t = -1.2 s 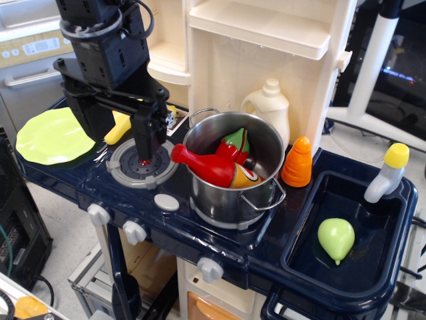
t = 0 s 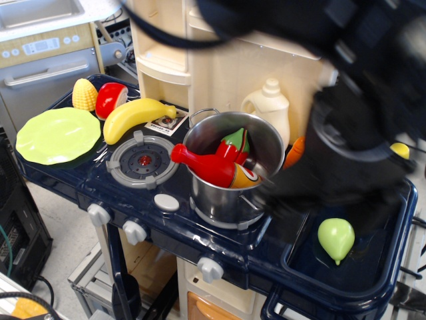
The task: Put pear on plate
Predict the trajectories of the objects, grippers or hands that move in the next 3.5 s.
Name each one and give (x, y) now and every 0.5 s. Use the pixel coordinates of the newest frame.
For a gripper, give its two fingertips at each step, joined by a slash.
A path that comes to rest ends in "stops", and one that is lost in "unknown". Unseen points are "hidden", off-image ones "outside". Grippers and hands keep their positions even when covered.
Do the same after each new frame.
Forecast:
green toy pear: (336, 239) (336, 239) (338, 240) (327, 222) (252, 123) (177, 25) (100, 55) (39, 105)
steel pot: (234, 167) (234, 167) (234, 167) (234, 166) (231, 161) (228, 155) stops
red toy sauce bottle: (217, 169) (217, 169) (217, 169) (216, 168) (212, 162) (207, 156) stops
black robot gripper: (286, 240)/(358, 232) (313, 240)/(378, 233) (324, 243)/(382, 238) (301, 228)/(353, 227) (226, 128)/(280, 133) (151, 29)/(206, 38) (77, 58)/(125, 67) (19, 108)/(59, 114)

